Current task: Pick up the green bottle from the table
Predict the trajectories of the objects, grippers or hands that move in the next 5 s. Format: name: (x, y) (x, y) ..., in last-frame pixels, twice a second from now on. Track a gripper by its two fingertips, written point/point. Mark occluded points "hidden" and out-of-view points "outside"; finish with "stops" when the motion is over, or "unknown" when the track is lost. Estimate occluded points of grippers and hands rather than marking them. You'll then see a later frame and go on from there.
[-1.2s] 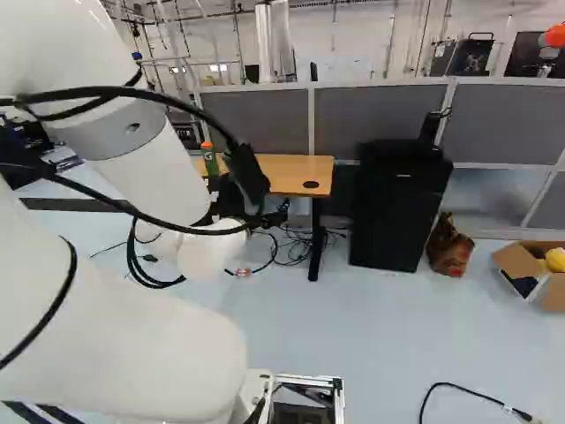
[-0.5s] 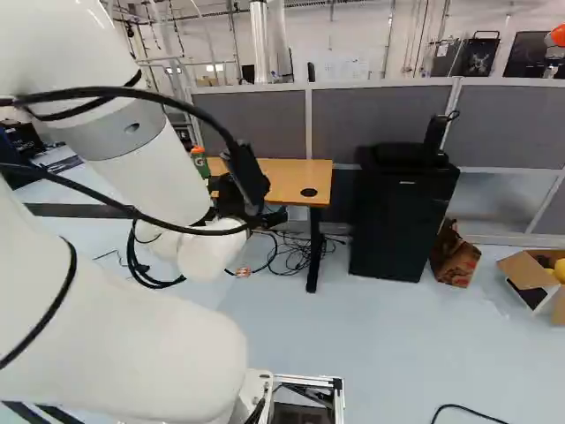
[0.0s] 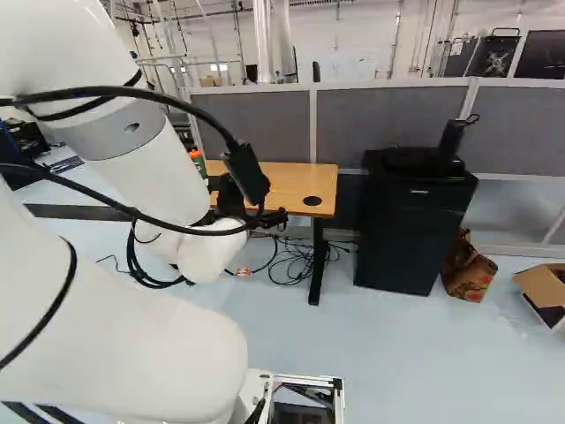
green bottle with orange cap: (199, 169) (212, 172) hidden hidden hidden (267, 187) (266, 193) stops
black two-finger gripper: (286, 215)/(241, 198) (286, 215)/(241, 198) (286, 215)/(241, 198) (286, 215)/(241, 198) (286, 215)/(241, 198) (286, 215)/(241, 198) (286, 211)/(242, 195) (285, 202)/(246, 187) (285, 196)/(250, 183) (287, 193)/(253, 181) (287, 192)/(256, 181)

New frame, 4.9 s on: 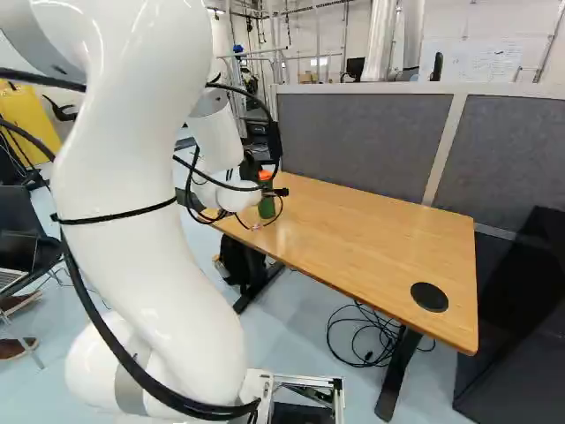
green bottle with orange cap: (266, 194) (266, 194) (266, 192) (265, 185) (264, 178) (260, 173) (257, 168) (255, 165) (254, 169) (257, 186) (259, 205)
black two-finger gripper: (288, 192)/(255, 180) (282, 191)/(259, 183) (278, 187)/(262, 182) (277, 182)/(261, 176) (276, 175)/(259, 170) (274, 170)/(255, 164) (271, 165)/(250, 160) (269, 163)/(247, 157) (269, 168)/(246, 162) (272, 186)/(249, 178) (274, 206)/(251, 198)

